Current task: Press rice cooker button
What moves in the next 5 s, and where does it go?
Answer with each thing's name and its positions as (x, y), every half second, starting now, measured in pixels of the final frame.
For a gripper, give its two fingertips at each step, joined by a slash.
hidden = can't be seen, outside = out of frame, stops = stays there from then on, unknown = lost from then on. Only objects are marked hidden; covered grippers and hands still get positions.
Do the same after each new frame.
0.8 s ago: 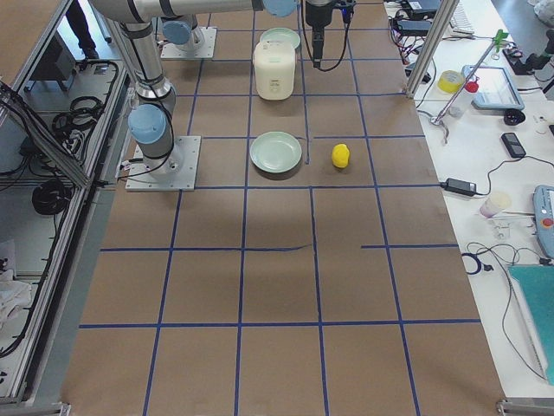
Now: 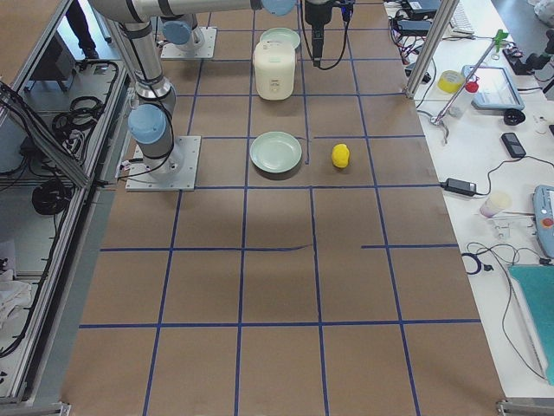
robot gripper: (316, 67)/(319, 67) (314, 65)/(317, 65) (309, 61)/(312, 61) (304, 57)/(307, 57) (299, 53)/(301, 53) (292, 55)/(295, 55) (286, 57)/(289, 57) (280, 59)/(283, 59) (277, 60)/(280, 60) (279, 59)/(282, 59) (281, 58)/(284, 58)

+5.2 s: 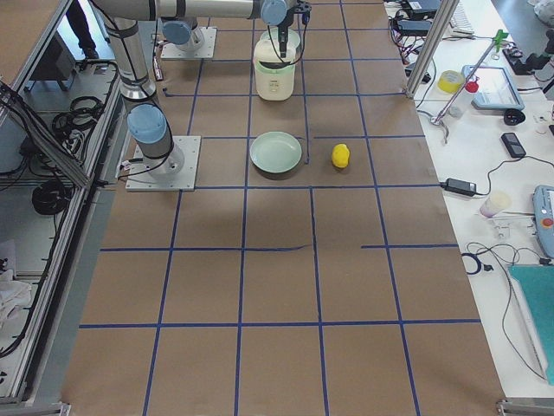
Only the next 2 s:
cream rice cooker: (274, 69) (274, 60) (275, 57) stops
robot gripper: (282, 57)/(285, 57) (296, 56)/(298, 56) (303, 57)/(306, 57) (310, 59)/(312, 59) (315, 60)/(318, 60)

